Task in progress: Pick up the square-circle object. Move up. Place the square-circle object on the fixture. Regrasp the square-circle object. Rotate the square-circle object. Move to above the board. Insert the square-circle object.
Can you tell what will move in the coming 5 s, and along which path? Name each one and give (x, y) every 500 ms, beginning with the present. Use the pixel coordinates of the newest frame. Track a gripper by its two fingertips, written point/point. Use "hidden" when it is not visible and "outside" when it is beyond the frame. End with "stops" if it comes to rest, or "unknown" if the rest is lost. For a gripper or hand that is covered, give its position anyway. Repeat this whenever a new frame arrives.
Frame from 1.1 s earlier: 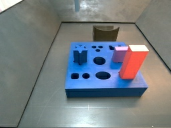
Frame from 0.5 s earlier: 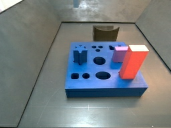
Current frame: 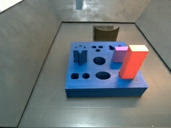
grey-blue square-circle peg: (79, 4) (84, 5) (82, 6) (84, 9) (86, 15) (85, 30) (84, 45) (81, 49) (78, 51) stops
gripper: outside outside outside outside outside (80, 21)/(75, 16) (75, 43)/(75, 35) (73, 48)/(73, 40) (66, 50)/(68, 42) (67, 50)/(69, 41) (67, 50)/(70, 41)

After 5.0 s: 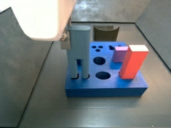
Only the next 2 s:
grey-blue square-circle peg: (79, 51) (79, 51) (77, 53) (74, 57) (73, 64)
blue board with shaped holes: (104, 69) (104, 69) (103, 69) (100, 70) (98, 70)
gripper: (67, 50)/(70, 41) (67, 51)/(70, 42) (67, 51)/(69, 42) (59, 60)/(62, 51) (63, 66)/(65, 57)

